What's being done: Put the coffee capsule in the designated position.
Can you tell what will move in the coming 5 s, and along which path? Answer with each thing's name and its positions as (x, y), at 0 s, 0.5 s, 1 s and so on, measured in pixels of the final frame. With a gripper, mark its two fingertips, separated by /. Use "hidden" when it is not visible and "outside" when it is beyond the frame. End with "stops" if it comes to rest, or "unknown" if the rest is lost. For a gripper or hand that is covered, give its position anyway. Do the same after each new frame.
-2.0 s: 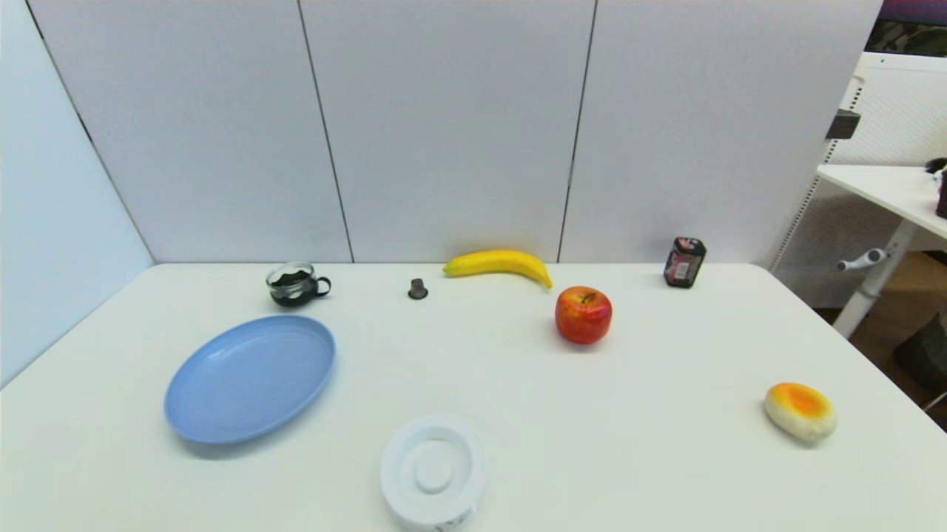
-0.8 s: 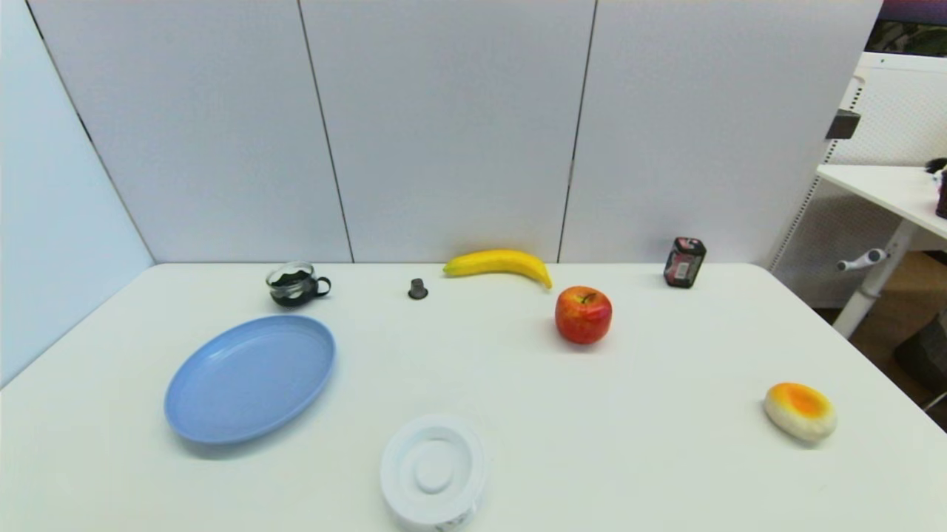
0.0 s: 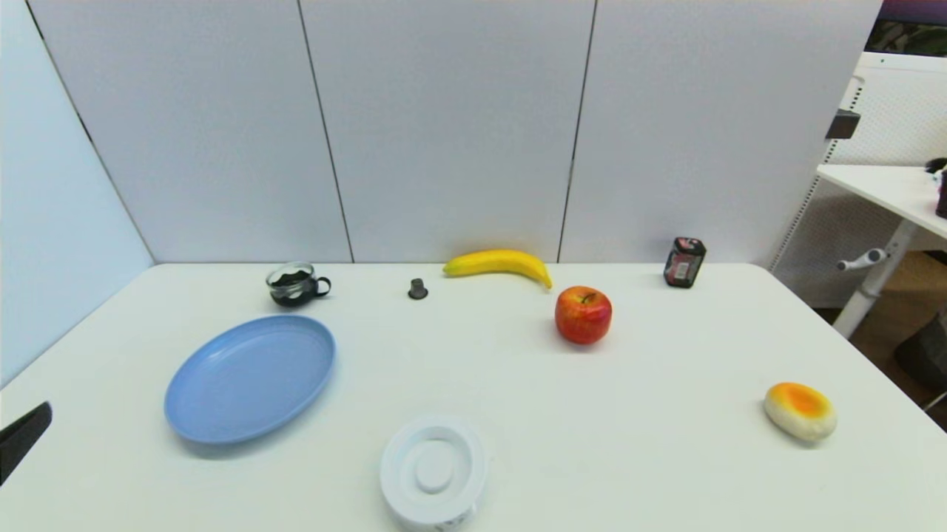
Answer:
robot's left gripper: outside/(27, 433) (164, 242)/(244, 279) (343, 234)/(397, 263) (390, 250)/(442, 269) (399, 265)/(453, 276) (393, 267)/(446, 277) stops

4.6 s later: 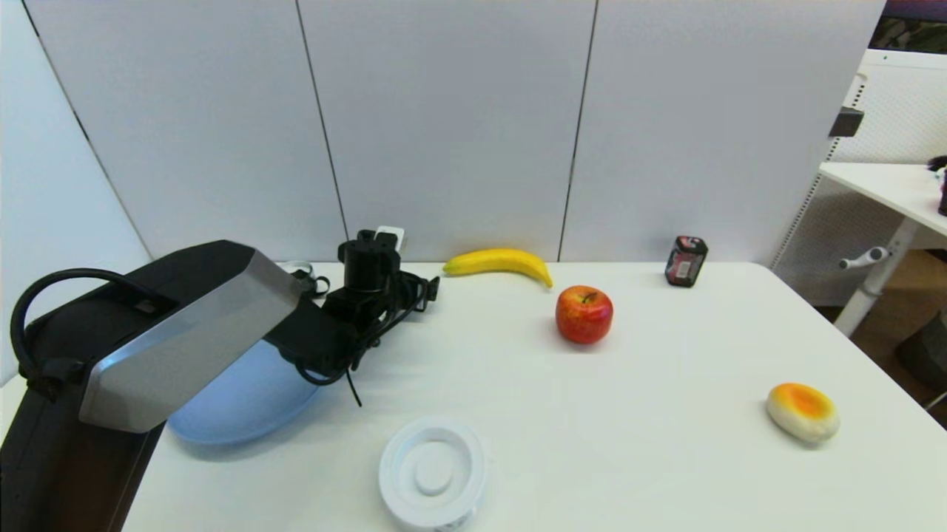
robot's left gripper: (389, 267)/(440, 275) (390, 268)/(441, 275) (391, 266)/(441, 273) (391, 268)/(442, 275) (396, 268)/(438, 274) (412, 271)/(421, 272) (411, 267)/(421, 268) (378, 216)/(389, 218) (280, 235)/(295, 237) (207, 355)/(223, 359) (205, 408)/(220, 412)

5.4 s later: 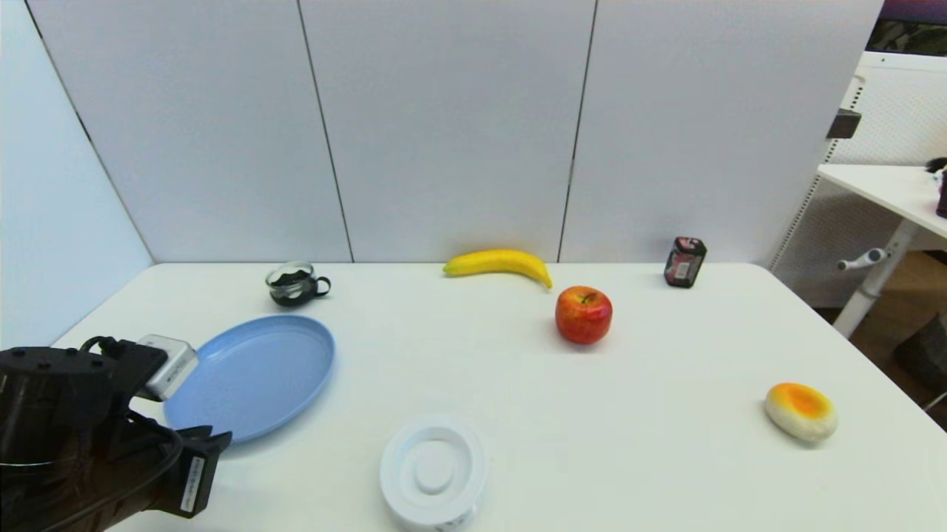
robot's left gripper: (216, 426)/(231, 430) (222, 432)/(237, 437) (223, 431)/(238, 435) (223, 429)/(239, 434) (209, 414)/(263, 430) (201, 353)/(274, 370) (85, 292)/(185, 303) outside outside outside outside

